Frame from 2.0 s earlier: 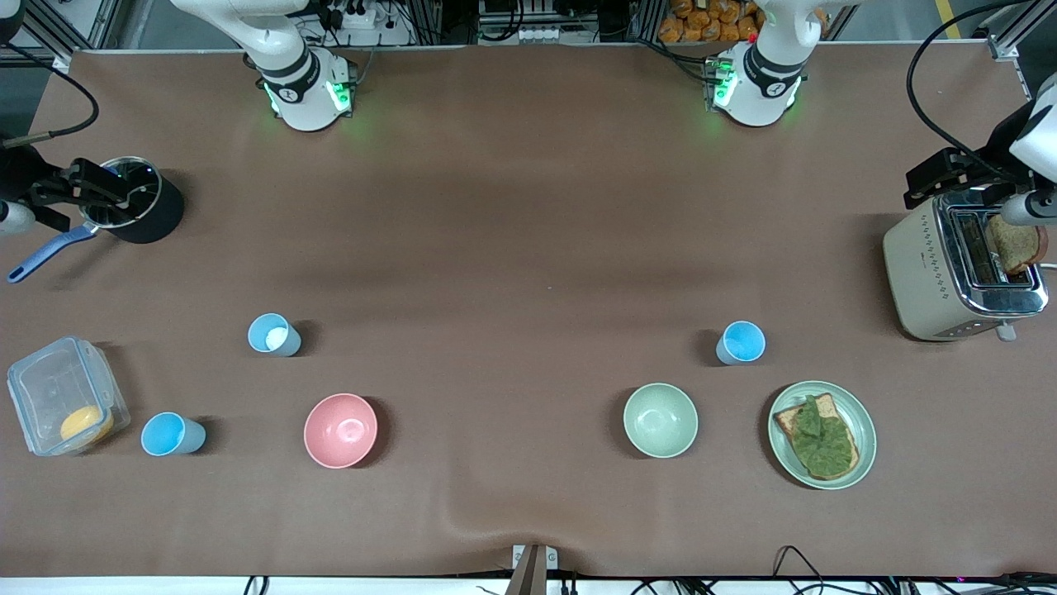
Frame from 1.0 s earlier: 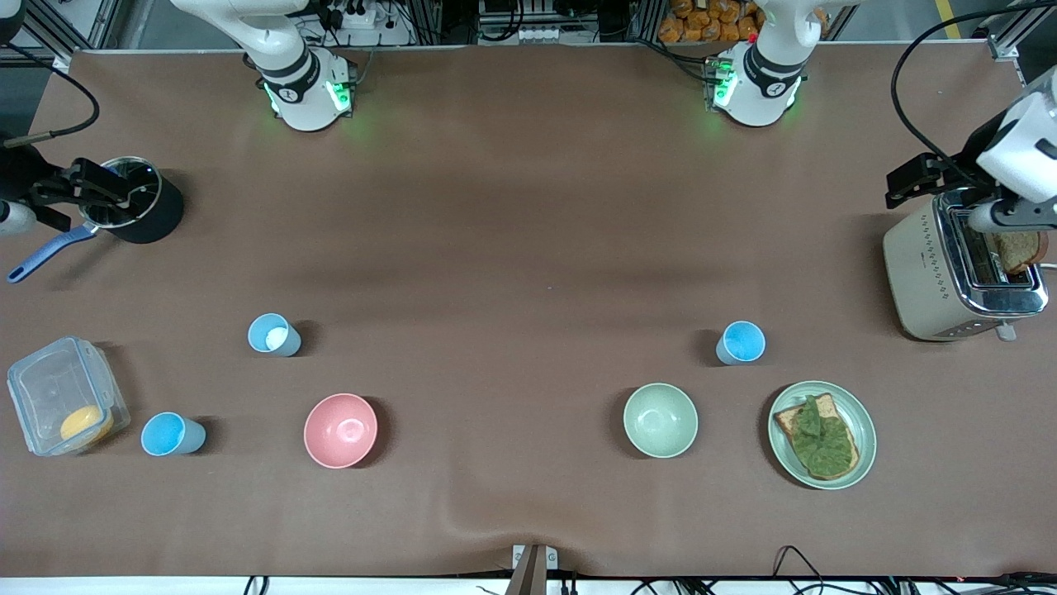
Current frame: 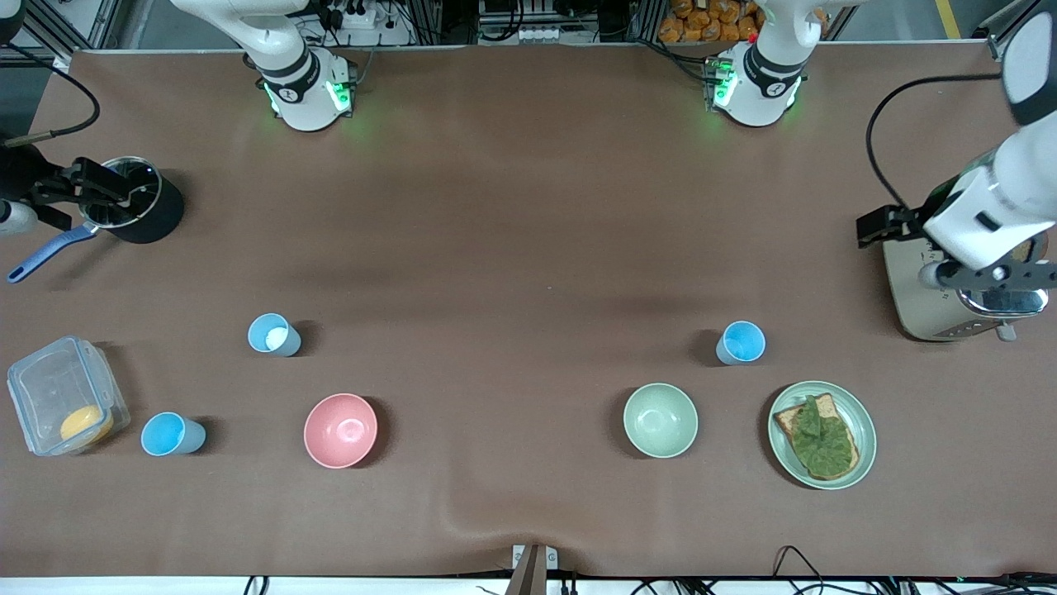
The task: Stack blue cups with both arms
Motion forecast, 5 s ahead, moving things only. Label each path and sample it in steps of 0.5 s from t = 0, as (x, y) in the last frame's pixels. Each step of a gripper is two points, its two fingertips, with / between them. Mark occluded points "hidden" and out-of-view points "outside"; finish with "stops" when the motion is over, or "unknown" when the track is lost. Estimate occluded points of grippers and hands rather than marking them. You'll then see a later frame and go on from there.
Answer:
pale blue cup: (274, 336) (274, 336) (274, 336) (274, 336) (274, 336) (277, 339) (278, 340) (279, 340) (354, 318) hidden hidden
bright blue cup: (740, 344) (740, 344) (740, 344) (740, 344) (740, 344) (740, 344) (743, 350) (746, 357) (753, 342) (752, 294) (750, 284)
robot's left gripper: (861, 244)/(929, 244) (822, 294)/(882, 297) (774, 328)/(827, 329) (759, 340)/(808, 340) (735, 338)/(780, 337) (738, 352)/(778, 351) (753, 354)/(761, 354) (760, 359)/(762, 359) (766, 347)/(768, 346) (764, 294)/(766, 293) (762, 284)/(765, 284)
robot's right gripper: (73, 224)/(137, 213) (74, 223)/(137, 212) (105, 241)/(165, 227) (199, 295)/(250, 280) (244, 322)/(290, 308) (266, 330)/(309, 317) (287, 331)/(305, 326) (289, 332)/(291, 331) (356, 309)/(359, 308) (467, 272)/(470, 273) (508, 268)/(511, 269)

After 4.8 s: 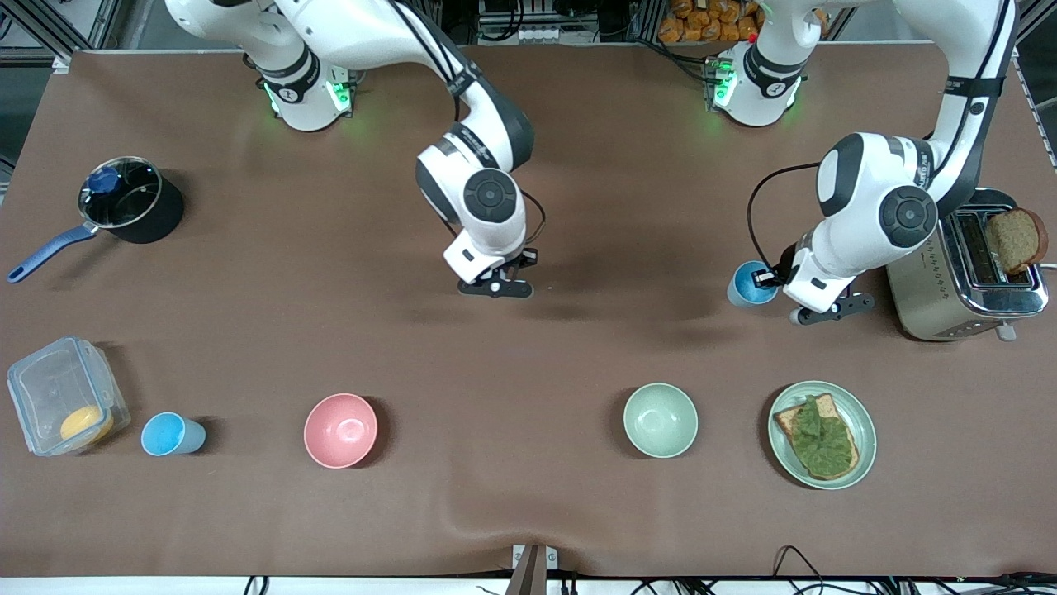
bright blue cup: (751, 284) (747, 283) (742, 281) (689, 283) (618, 268) (548, 253) (511, 252) (505, 261) stops
robot's left gripper: (764, 285)/(766, 284) (759, 283)/(761, 282) (754, 282)/(756, 282) (701, 283)/(703, 282) (610, 267)/(612, 266) (539, 249)/(541, 248) (524, 243)/(526, 242) (519, 257)/(521, 256) (514, 254)/(516, 253) (501, 271)/(529, 256) (586, 330)/(628, 303)
robot's right gripper: (502, 267)/(504, 267) (511, 270)/(513, 270) (504, 268)/(530, 269) (451, 262)/(501, 267) (270, 290)/(327, 287) (142, 274)/(200, 264) (130, 242)/(189, 234) (126, 227)/(186, 217) (120, 225)/(180, 217) (80, 239)/(146, 237) (83, 237)/(148, 235)

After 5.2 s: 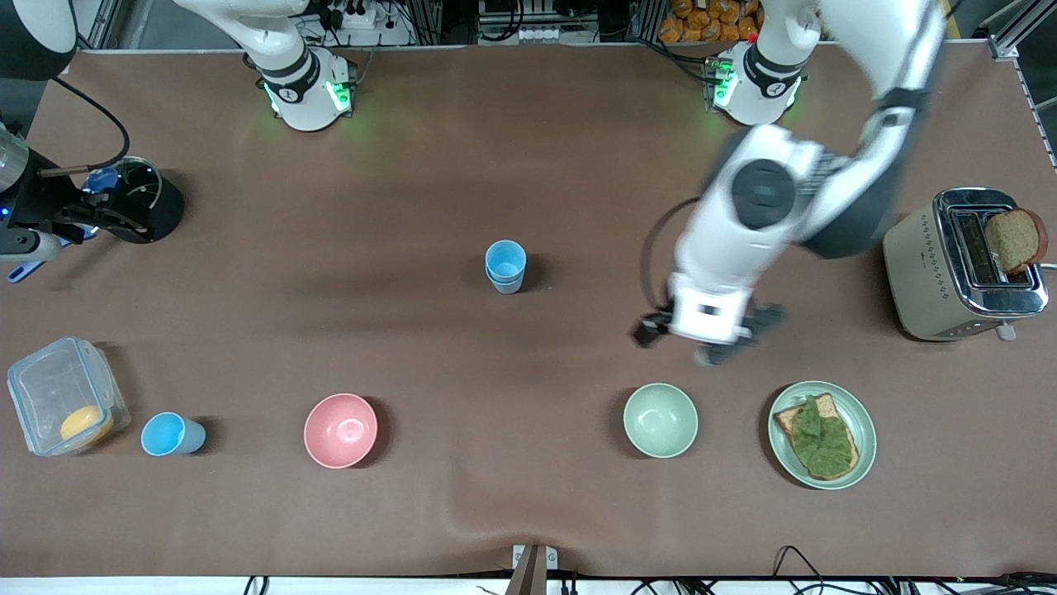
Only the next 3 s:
robot's left gripper: (648, 343)/(692, 315) (765, 346)/(817, 323) (866, 293)/(928, 282) (911, 240)/(977, 230) (908, 217)/(978, 212) stops

